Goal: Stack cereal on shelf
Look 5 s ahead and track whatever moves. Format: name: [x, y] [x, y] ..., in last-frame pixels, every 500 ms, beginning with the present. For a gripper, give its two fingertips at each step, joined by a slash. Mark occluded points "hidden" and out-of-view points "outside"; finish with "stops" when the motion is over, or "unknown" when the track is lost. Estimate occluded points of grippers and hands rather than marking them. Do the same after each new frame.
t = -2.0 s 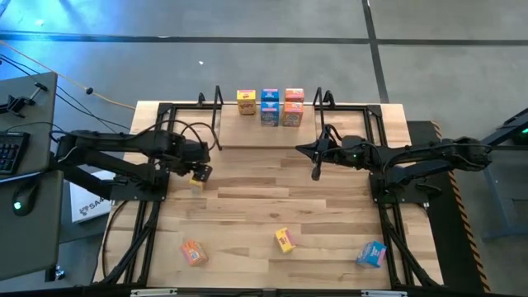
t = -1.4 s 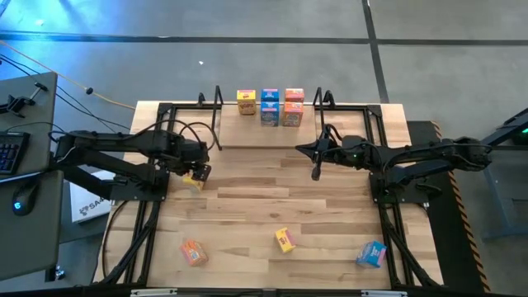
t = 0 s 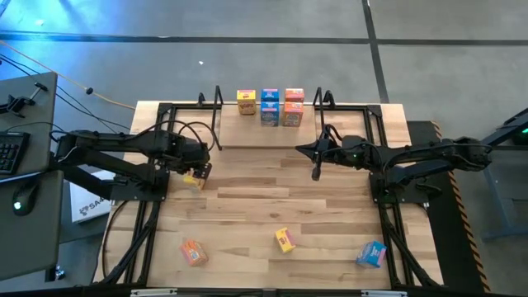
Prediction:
yellow cereal box: [195, 179] [196, 178] [197, 177] [198, 176] [224, 155] [240, 130] [247, 116] stops
robot's left gripper: [187, 169]/[200, 173] [187, 171]/[201, 176] [189, 170]/[200, 174] [193, 168]/[202, 174] [216, 144]/[221, 154] [237, 121]/[238, 133] [246, 109]/[245, 120] stops

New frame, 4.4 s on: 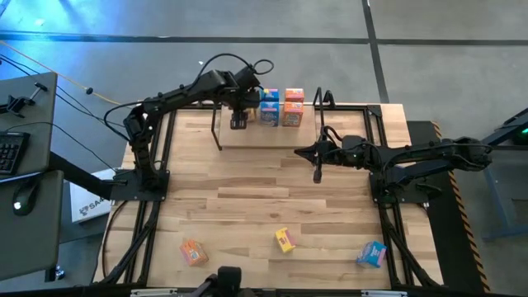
robot's left gripper: [245, 104]/[245, 115] [247, 106]/[247, 117] [246, 105]/[246, 116] [246, 105]/[247, 115] [246, 105]/[247, 116] [246, 105]/[246, 117] [243, 99]/[244, 114] [260, 129]/[260, 134] [257, 125]/[257, 125] [251, 122]/[251, 122] [249, 120]/[249, 120]

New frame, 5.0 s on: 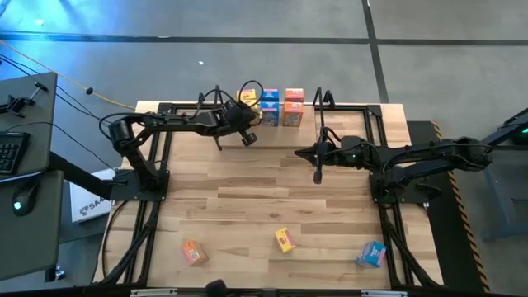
blue cereal box: [371, 254] [371, 254] [371, 254] [371, 254] [371, 254] hidden [370, 255] [364, 252] [351, 244] [334, 231] [321, 219]
robot's left gripper: [249, 120]/[249, 120] [251, 121]/[251, 121] [231, 124]/[231, 124] [229, 119]/[229, 120] [228, 125]/[228, 125] [228, 125]/[228, 126] [228, 127]/[228, 127] [228, 127]/[228, 127] [228, 126]/[228, 126] [228, 127]/[228, 128] [231, 137]/[231, 137]
robot's right gripper: [294, 153]/[294, 153] [294, 153]/[294, 153] [294, 160]/[295, 156] [313, 197]/[325, 191] [348, 248]/[367, 248] [362, 261]/[382, 261] [385, 278]/[403, 276] [384, 269]/[386, 268] [360, 258]/[361, 257] [363, 262]/[368, 261] [343, 214]/[345, 213]

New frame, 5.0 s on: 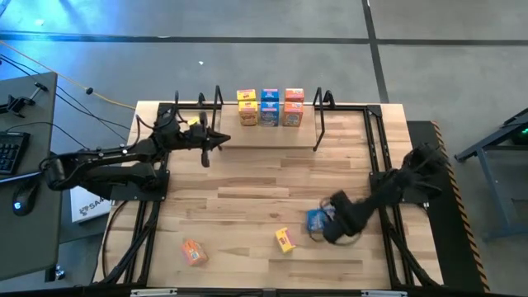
blue cereal box: [321, 219] [313, 219] [313, 218] [309, 214] [304, 208] [298, 200] [294, 189] stops
robot's left gripper: [231, 137]/[231, 137] [234, 149]/[234, 149] [252, 167]/[252, 167] [261, 184]/[261, 184] [263, 197]/[263, 197] [264, 200]/[264, 200] [268, 191]/[268, 191] [264, 193]/[264, 193] [261, 197]/[261, 197] [273, 186]/[273, 186] [278, 190]/[278, 190]
robot's right gripper: [343, 214]/[345, 213] [312, 189]/[313, 188] [323, 222]/[323, 222] [319, 208]/[319, 208] [320, 225]/[320, 225] [301, 213]/[301, 213] [296, 201]/[296, 201] [294, 207]/[294, 207] [298, 210]/[298, 210] [292, 205]/[292, 205] [290, 199]/[290, 199]

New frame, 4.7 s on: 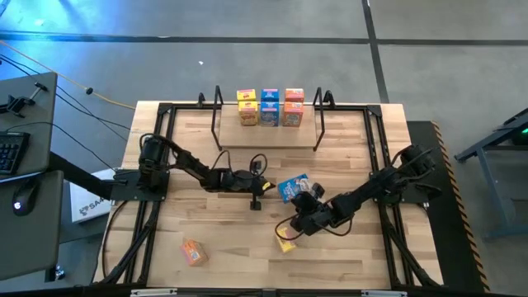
blue cereal box: [295, 188] [295, 188] [295, 188] [294, 188] [292, 189] [292, 189] [292, 189] [293, 190] [294, 191] [289, 186] [284, 182]
robot's left gripper: [275, 186]/[275, 186] [278, 186]/[278, 186] [280, 178]/[280, 178] [280, 184]/[280, 184] [281, 183]/[281, 183] [277, 173]/[277, 173] [277, 183]/[277, 183] [275, 190]/[275, 190] [276, 192]/[276, 192] [275, 188]/[275, 188] [275, 177]/[275, 177]

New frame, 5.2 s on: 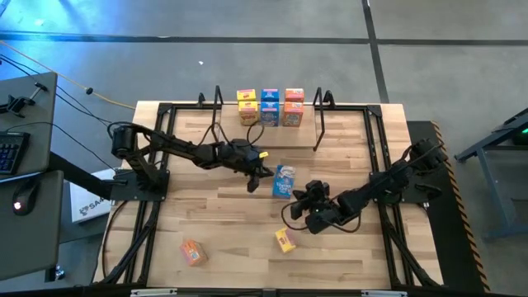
blue cereal box: [284, 181] [284, 181] [286, 183] [288, 185] [290, 186] [291, 185] [292, 185] [292, 186] [293, 189] [288, 187] [285, 181]
robot's left gripper: [273, 175]/[273, 175] [266, 189]/[266, 189] [271, 193]/[271, 193] [274, 193]/[274, 193] [271, 176]/[271, 176] [275, 183]/[275, 183] [273, 184]/[273, 184] [275, 188]/[275, 188] [277, 190]/[277, 190] [279, 183]/[279, 183] [277, 172]/[277, 172]
robot's right gripper: [292, 192]/[293, 192] [291, 197]/[292, 196] [288, 196]/[288, 196] [286, 196]/[286, 196] [286, 205]/[286, 205] [298, 193]/[298, 192] [299, 205]/[299, 204] [290, 199]/[290, 199] [289, 198]/[289, 198] [291, 196]/[291, 196] [292, 189]/[292, 189]

